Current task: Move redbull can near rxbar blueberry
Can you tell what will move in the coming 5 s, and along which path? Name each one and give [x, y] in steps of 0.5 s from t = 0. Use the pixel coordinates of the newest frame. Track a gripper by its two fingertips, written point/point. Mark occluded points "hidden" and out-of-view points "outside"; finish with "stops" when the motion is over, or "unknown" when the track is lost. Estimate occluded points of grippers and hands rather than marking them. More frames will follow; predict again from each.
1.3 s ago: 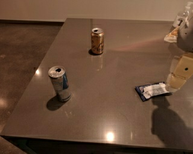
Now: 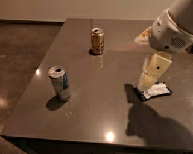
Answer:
blue and silver Red Bull can: [60, 84] [60, 84] [60, 84] [60, 84] [60, 84] [60, 84] [61, 83] [61, 82] [67, 75] [87, 65] [105, 60]
robot gripper: [142, 89]/[136, 41] [122, 94]/[119, 45] [102, 99]/[101, 48] [85, 102]/[87, 52] [74, 102]/[78, 54] [63, 103]/[68, 56] [58, 97]/[63, 62] [56, 89]/[59, 70] [61, 79]/[63, 65] [82, 67]/[83, 56] [100, 61]/[102, 51]

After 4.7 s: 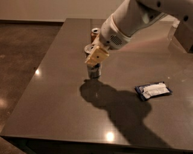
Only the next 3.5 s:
blue and silver Red Bull can: [93, 62] [110, 59] [121, 59] [129, 61] [136, 63] [140, 66] [141, 67] [142, 66]
robot gripper: [88, 64]/[90, 53] [106, 60]/[108, 50] [118, 60]/[119, 50] [126, 62]/[128, 52] [133, 64]/[135, 54] [137, 67]/[138, 56] [138, 69]/[140, 55] [139, 72]/[141, 54]

